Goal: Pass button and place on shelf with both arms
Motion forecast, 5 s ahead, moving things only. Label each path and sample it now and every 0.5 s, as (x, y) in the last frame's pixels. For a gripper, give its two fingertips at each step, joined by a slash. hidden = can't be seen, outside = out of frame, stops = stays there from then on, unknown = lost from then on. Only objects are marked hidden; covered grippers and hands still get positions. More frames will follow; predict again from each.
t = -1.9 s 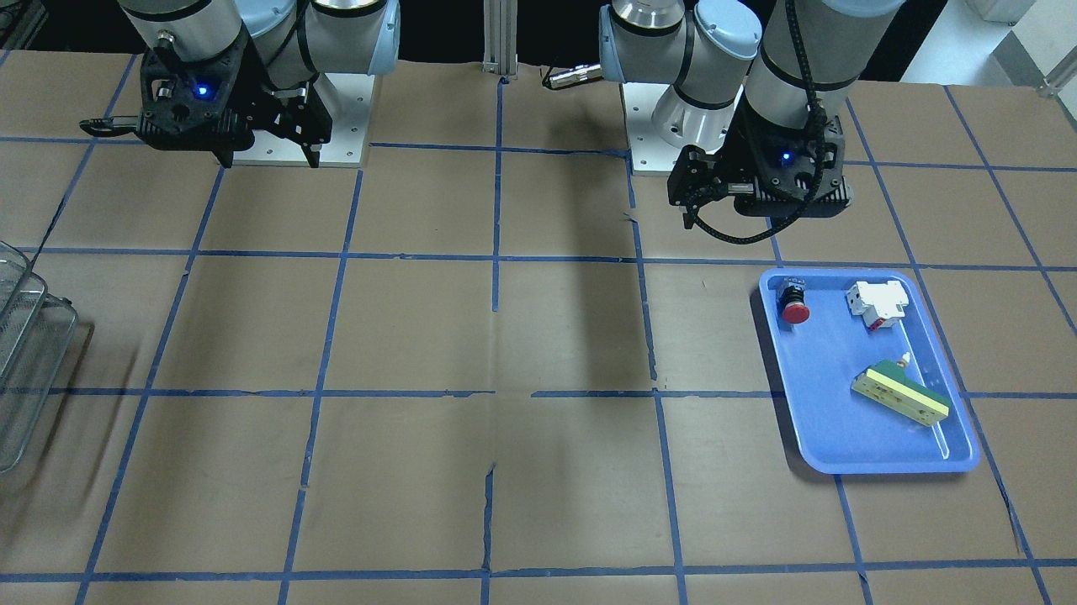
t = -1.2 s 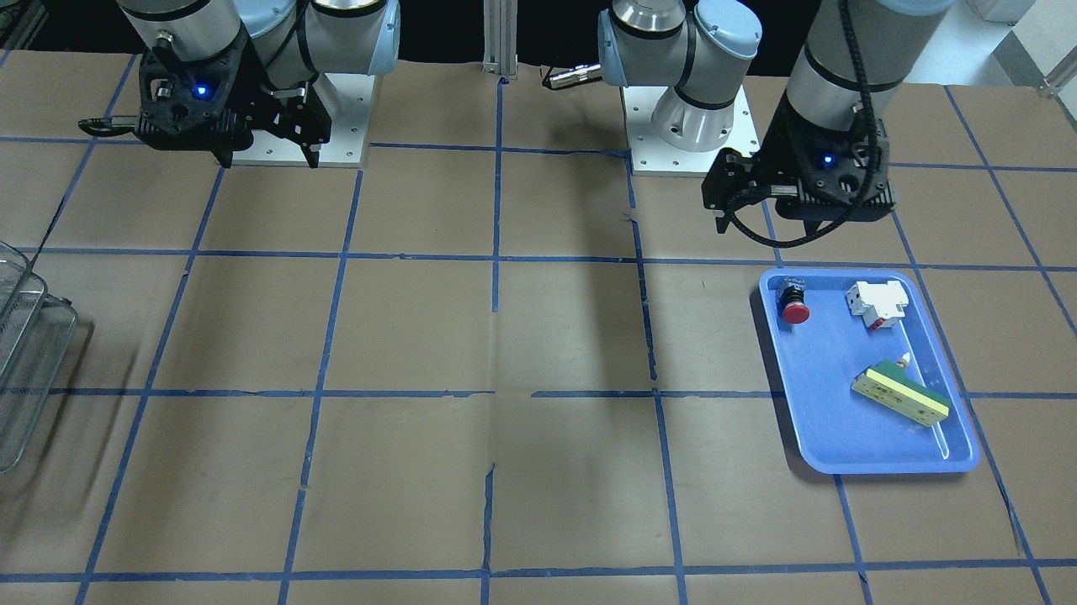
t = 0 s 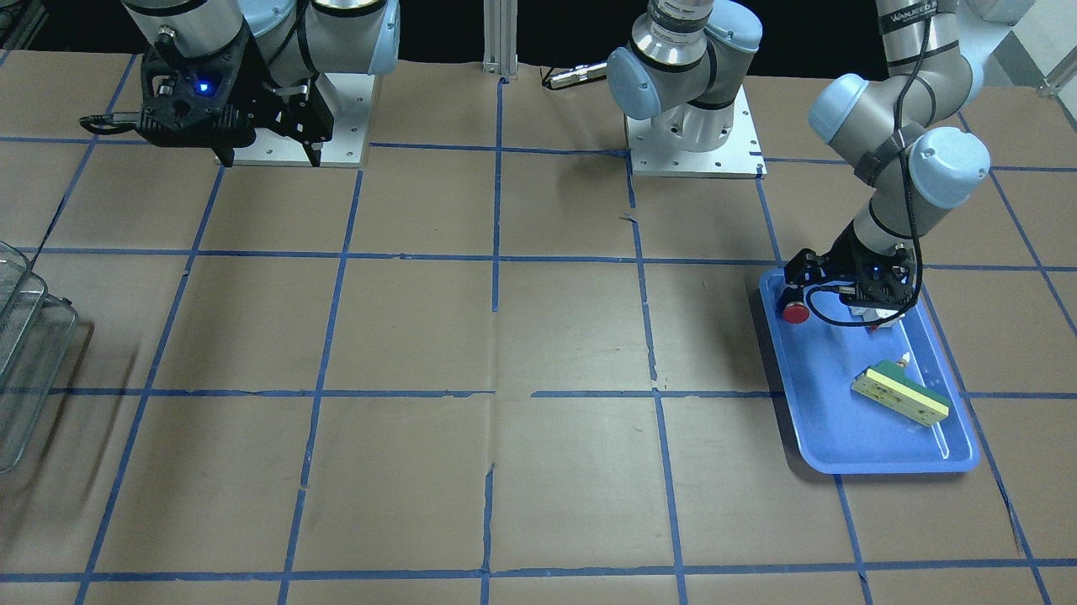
red push button with black body: (793, 302) (793, 302) (796, 306) (799, 309) (746, 318) (686, 323) (555, 290) (468, 262) (437, 241) (406, 221) (396, 214)
robot's left gripper: (847, 301)/(791, 295) (821, 293)/(770, 284) (801, 295)/(775, 288) (808, 304)/(789, 296) (817, 338)/(800, 322) (707, 341)/(701, 319) (572, 315)/(571, 292) (472, 277)/(473, 255) (439, 256)/(440, 235) (438, 254)/(439, 232) (432, 251)/(433, 229)
robot's right gripper: (313, 160)/(232, 160) (313, 159)/(231, 158) (309, 163)/(227, 162) (312, 162)/(230, 163) (301, 172)/(216, 180) (288, 168)/(209, 205) (316, 162)/(259, 223) (316, 159)/(267, 225) (309, 166)/(270, 235) (337, 163)/(305, 233) (358, 159)/(332, 229)

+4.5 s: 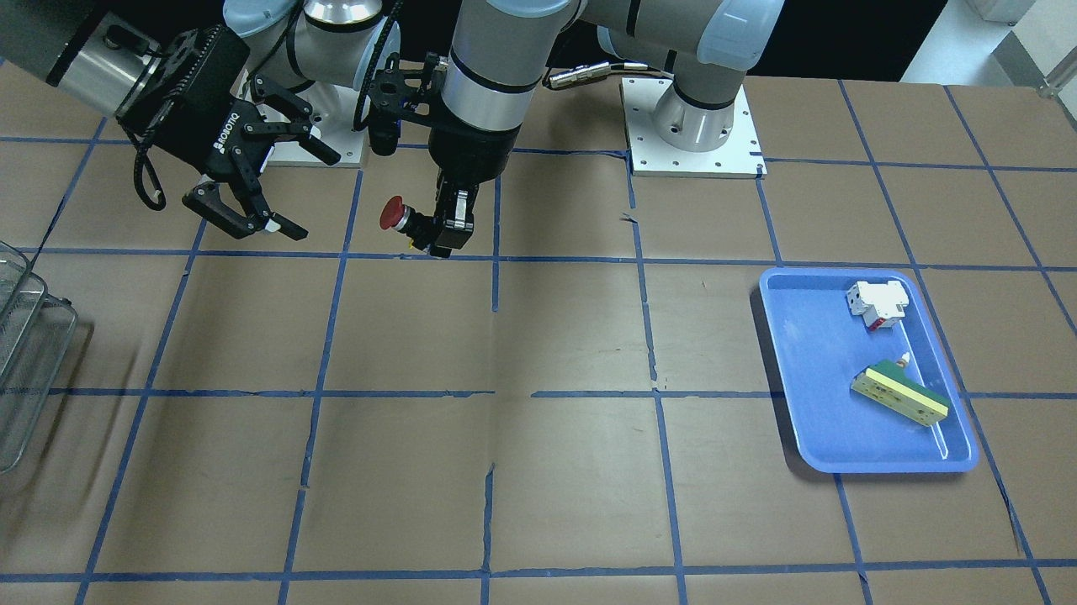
red push button with black body: (406, 220) (396, 213) (387, 207) (377, 200) (378, 198) (378, 196) (378, 195) (376, 195) (336, 215) (292, 238) (80, 276)
robot's left gripper: (438, 254)/(439, 232) (432, 250)/(432, 229) (417, 247)/(417, 225) (410, 236)/(409, 214) (408, 233)/(407, 211) (409, 231)/(409, 209) (408, 231)/(407, 208) (408, 232)/(406, 209) (423, 240)/(416, 185) (558, 268)/(521, 210) (706, 298)/(633, 259)
robot's right gripper: (337, 163)/(305, 233) (359, 159)/(333, 228) (374, 163)/(350, 231) (386, 163)/(366, 231) (393, 162)/(373, 228) (393, 178)/(381, 219) (393, 184)/(383, 216) (391, 187)/(383, 214) (389, 190)/(381, 216) (301, 229)/(287, 254) (95, 269)/(68, 294)

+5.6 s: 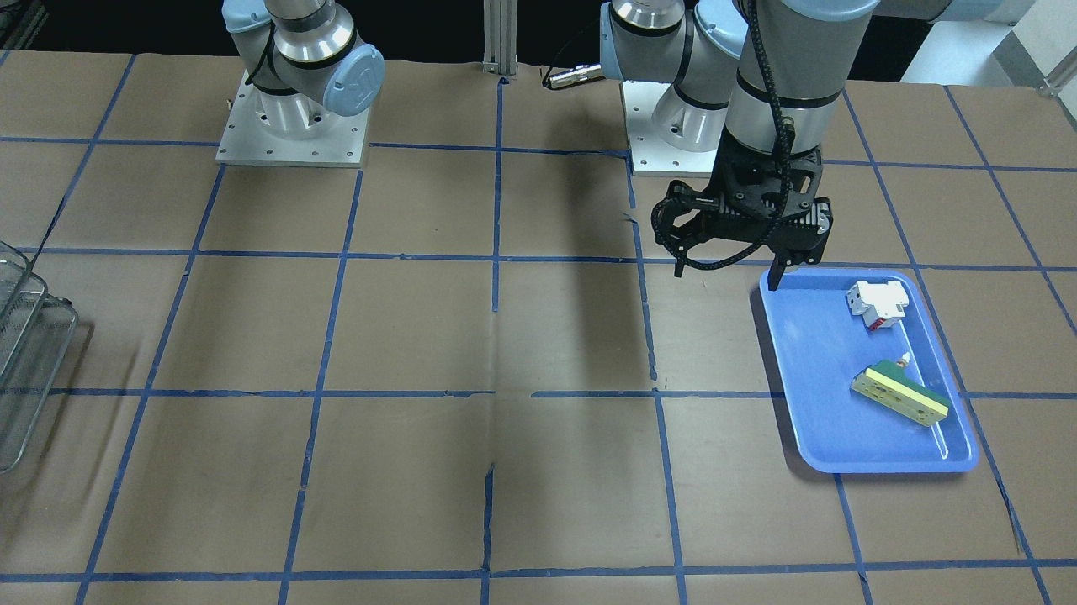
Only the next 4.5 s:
robot's left gripper: (765, 286)/(680, 274) (769, 260)/(687, 256) (769, 240)/(688, 236) (770, 224)/(690, 220) stops
robot's right gripper: outside outside outside outside outside (59, 172)/outside (262, 161)/(175, 153) (324, 131)/(241, 123) (315, 136)/(234, 126) (303, 138)/(224, 122)

